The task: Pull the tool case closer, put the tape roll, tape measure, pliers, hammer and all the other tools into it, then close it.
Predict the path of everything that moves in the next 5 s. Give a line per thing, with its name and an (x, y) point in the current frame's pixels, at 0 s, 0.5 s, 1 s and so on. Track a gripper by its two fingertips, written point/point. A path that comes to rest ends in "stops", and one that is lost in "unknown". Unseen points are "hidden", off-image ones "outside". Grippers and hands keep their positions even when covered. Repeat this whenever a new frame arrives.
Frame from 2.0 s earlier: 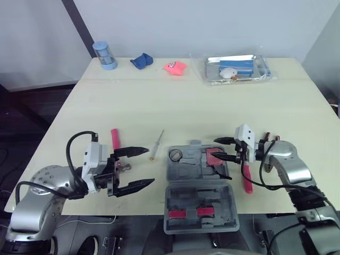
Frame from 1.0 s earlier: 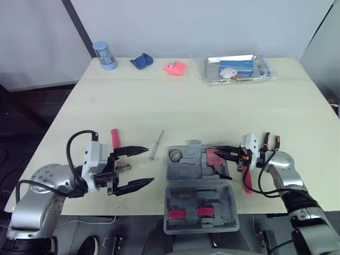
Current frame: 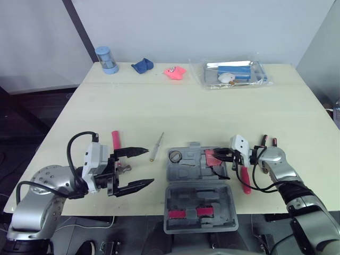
pink and black pliers: (271, 153) (271, 153) (271, 153) (271, 153) (271, 153) (271, 153) (271, 153) (270, 152) (263, 154) (223, 159) (200, 167)
left gripper: (149, 151)/(154, 180) (133, 150)/(144, 173) (101, 160)/(118, 173) (84, 174)/(105, 181) (109, 162)/(124, 176) (137, 149)/(147, 173) (158, 143)/(161, 174) (161, 144)/(164, 176) (161, 146)/(163, 179) (146, 151)/(147, 182) (134, 156)/(134, 186)
right gripper: (214, 151)/(212, 155) (229, 143)/(227, 148) (280, 162)/(272, 169) (316, 178)/(297, 186) (302, 168)/(281, 173) (284, 158)/(263, 161) (276, 158)/(258, 158) (273, 159)/(268, 159) (268, 161)/(263, 162) (234, 159)/(232, 166) (212, 163)/(211, 170)

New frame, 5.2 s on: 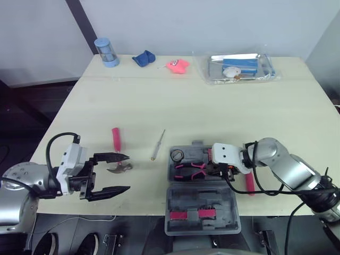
left gripper: (130, 158)/(130, 187) (133, 156)/(133, 185) (138, 156)/(136, 186) (140, 155)/(138, 186) (140, 154)/(138, 185) (140, 156)/(140, 185) (125, 162)/(132, 185) (92, 174)/(108, 188) (85, 186)/(102, 194) (111, 188)/(121, 194) (137, 190)/(140, 193)
right gripper: (206, 167)/(205, 172) (199, 166)/(199, 171) (200, 161)/(202, 179) (197, 161)/(200, 177) (192, 164)/(192, 167) (193, 165)/(193, 168) (218, 163)/(218, 165) (276, 171)/(269, 177) (301, 190)/(287, 200) (275, 187)/(266, 193) (249, 183)/(246, 187)

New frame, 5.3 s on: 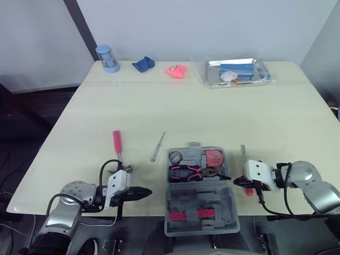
grey tool case: (200, 190) (200, 190) (200, 190) (200, 189) (199, 189) (200, 182) (200, 176) (199, 172) (199, 169) stops
pink and black pliers: (192, 173) (192, 173) (192, 173) (192, 172) (192, 171) (194, 165) (195, 159) (195, 156) (194, 154) stops
pink tape measure: (215, 157) (215, 157) (215, 157) (215, 157) (214, 156) (216, 152) (217, 148) (217, 145) (216, 142) (214, 141) (212, 140)
left gripper: (152, 191)/(152, 193) (158, 190)/(158, 191) (163, 189)/(163, 191) (167, 186)/(167, 187) (171, 182)/(171, 183) (173, 175)/(173, 176) (175, 168)/(175, 169) (174, 164)/(174, 165) (173, 162)/(173, 163) stops
right gripper: (234, 181)/(233, 183) (227, 182)/(226, 183) (225, 182)/(224, 183) (224, 181)/(224, 183) (224, 181)/(224, 182) (225, 175)/(225, 176) (226, 170)/(225, 171) (224, 167)/(224, 168) (223, 164)/(223, 165) (222, 162)/(221, 163) (221, 160)/(220, 161)

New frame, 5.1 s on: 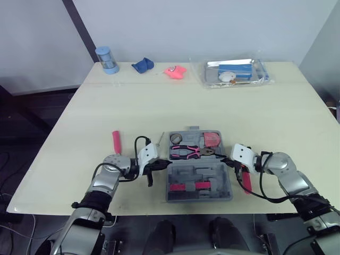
left gripper: (172, 161)/(172, 163) (171, 161)/(171, 162) (171, 161)/(171, 162) (171, 161)/(171, 162) (170, 162)/(170, 163) (159, 160)/(159, 161) (133, 158)/(137, 160) (93, 170)/(108, 173) (81, 157)/(103, 164) (137, 141)/(156, 145) (149, 147)/(165, 149)
right gripper: (220, 160)/(220, 161) (219, 159)/(219, 160) (219, 159)/(219, 160) (220, 160)/(219, 161) (223, 161)/(222, 162) (235, 156)/(235, 158) (263, 154)/(258, 156) (299, 169)/(285, 174) (313, 168)/(295, 179) (267, 140)/(257, 162) (260, 135)/(252, 158)

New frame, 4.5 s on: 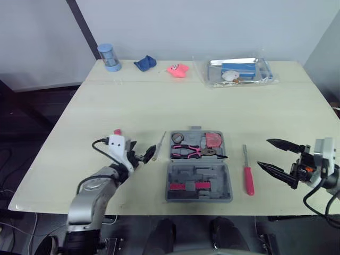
clear tester screwdriver: (157, 147) (157, 147) (157, 147) (158, 145) (162, 151) (165, 157) (181, 165) (186, 169) (189, 167) (191, 167) (193, 167)
left gripper: (137, 141)/(156, 145) (149, 147)/(165, 149) (154, 143)/(167, 145) (158, 144)/(160, 145) (160, 150)/(163, 152) (163, 156)/(165, 159) (177, 164)/(179, 168) (183, 167)/(185, 171) (186, 165)/(188, 169) (189, 165)/(191, 169) (192, 165)/(193, 169)
right gripper: (267, 140)/(257, 162) (260, 135)/(252, 158) (258, 138)/(252, 162) (255, 140)/(250, 166) (252, 142)/(248, 169) (249, 144)/(247, 172) (250, 149)/(248, 178) stops

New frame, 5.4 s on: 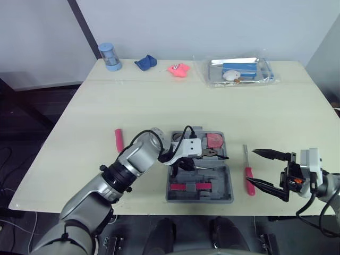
left gripper: (194, 165)/(195, 169) (194, 164)/(195, 171) (197, 160)/(196, 167) (198, 158)/(196, 164) (195, 160)/(194, 164) (193, 163)/(194, 165) (195, 167)/(195, 169) (196, 168)/(196, 170) (165, 170)/(170, 172) (112, 175)/(127, 177) (74, 178)/(96, 181)
right gripper: (252, 150)/(246, 178) (251, 151)/(245, 179) (250, 152)/(244, 179) (250, 152)/(244, 179) (250, 152)/(244, 179) (250, 151)/(244, 178) (250, 151)/(244, 178) (251, 151)/(245, 178) (267, 157)/(258, 180) (292, 168)/(278, 185) (310, 176)/(292, 189)

